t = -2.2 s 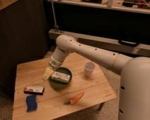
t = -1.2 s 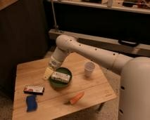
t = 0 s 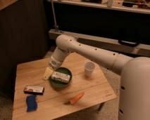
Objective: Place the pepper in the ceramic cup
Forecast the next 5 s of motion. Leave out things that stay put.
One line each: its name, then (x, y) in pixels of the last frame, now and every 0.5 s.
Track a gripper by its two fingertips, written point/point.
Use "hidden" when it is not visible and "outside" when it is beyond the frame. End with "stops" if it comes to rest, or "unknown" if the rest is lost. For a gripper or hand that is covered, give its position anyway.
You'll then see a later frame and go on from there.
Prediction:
robot's right gripper: (51, 73)/(45, 81) (55, 73)/(50, 83) (65, 74)/(63, 86) (63, 76)/(62, 89) (66, 83)/(67, 98) (67, 84)/(69, 99) (69, 88)/(73, 102) (67, 92)/(73, 105) (68, 98)/(74, 111) (69, 99)/(75, 111) (69, 97)/(75, 110)

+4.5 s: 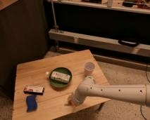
orange pepper: (76, 99) (76, 99) (76, 99) (77, 95) (78, 91) (79, 86) (81, 78) (83, 71) (85, 63) (88, 55) (89, 52)
robot's right gripper: (69, 99)/(75, 111) (69, 97)/(75, 110) (70, 95)/(76, 107) (71, 99)/(73, 103) (73, 96)/(73, 97) (75, 88)/(75, 89) (77, 80)/(77, 81) (79, 72)/(79, 73) (81, 65)/(81, 65) (83, 57)/(83, 58) (84, 54)/(84, 54)

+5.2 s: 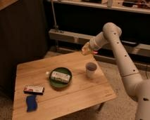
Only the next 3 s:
orange pepper: (89, 51) (90, 51) (91, 52) (91, 53) (91, 55) (90, 58) (90, 60)
robot's right gripper: (84, 54)/(84, 55) (84, 53)/(84, 54) (86, 52)/(85, 53) (87, 55)/(87, 55) (87, 56)/(87, 57) (86, 59)/(86, 60) (85, 62)/(85, 67)

